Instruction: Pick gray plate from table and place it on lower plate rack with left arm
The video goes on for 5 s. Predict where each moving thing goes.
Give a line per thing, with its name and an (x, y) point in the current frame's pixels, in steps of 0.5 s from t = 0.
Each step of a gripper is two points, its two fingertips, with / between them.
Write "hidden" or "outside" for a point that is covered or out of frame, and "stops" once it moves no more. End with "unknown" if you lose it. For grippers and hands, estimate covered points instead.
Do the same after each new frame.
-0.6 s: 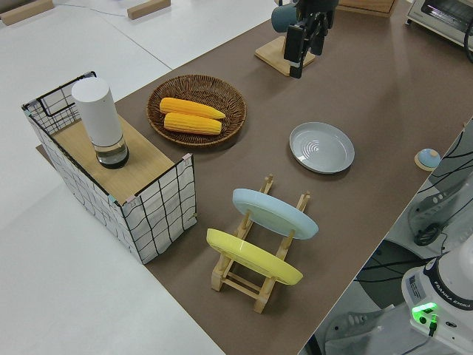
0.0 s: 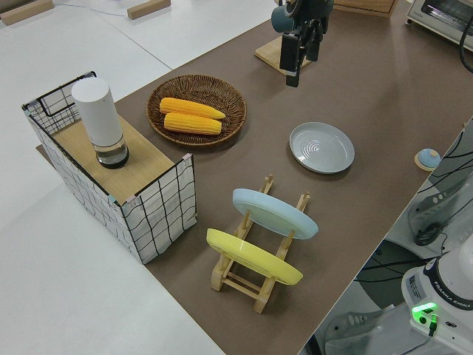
gray plate: (321, 147) (321, 147) (321, 147) (321, 147) (321, 147) (321, 147) (321, 147) (320, 147) (317, 150) (312, 154) (304, 156)
robot's left gripper: (310, 61)/(293, 84) (311, 67)/(294, 90) (305, 90)/(291, 114) (308, 124)/(296, 146) (311, 150)/(300, 173) (316, 156)/(308, 179) (312, 166)/(309, 175) (311, 169)/(311, 170) (311, 163)/(311, 164) (303, 163)/(303, 163) (295, 153)/(295, 153)

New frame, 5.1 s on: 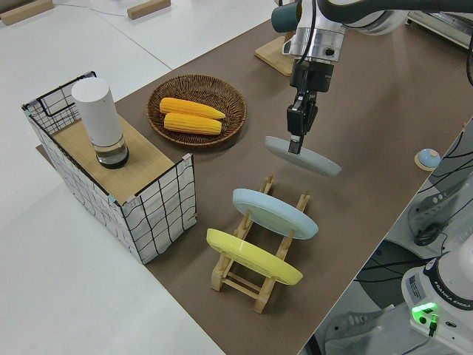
gray plate: (303, 156) (300, 165) (296, 173) (294, 179) (295, 178) (295, 178) (293, 180) stops
robot's left gripper: (293, 153)/(293, 153) (281, 158)/(281, 158) (284, 168)/(284, 168) (289, 166)/(289, 166) (295, 159)/(295, 158) (296, 167)/(296, 167) (296, 169)/(296, 169) (299, 166)/(298, 162) (302, 133)/(302, 137) (304, 100)/(302, 117) (324, 80)/(308, 106)

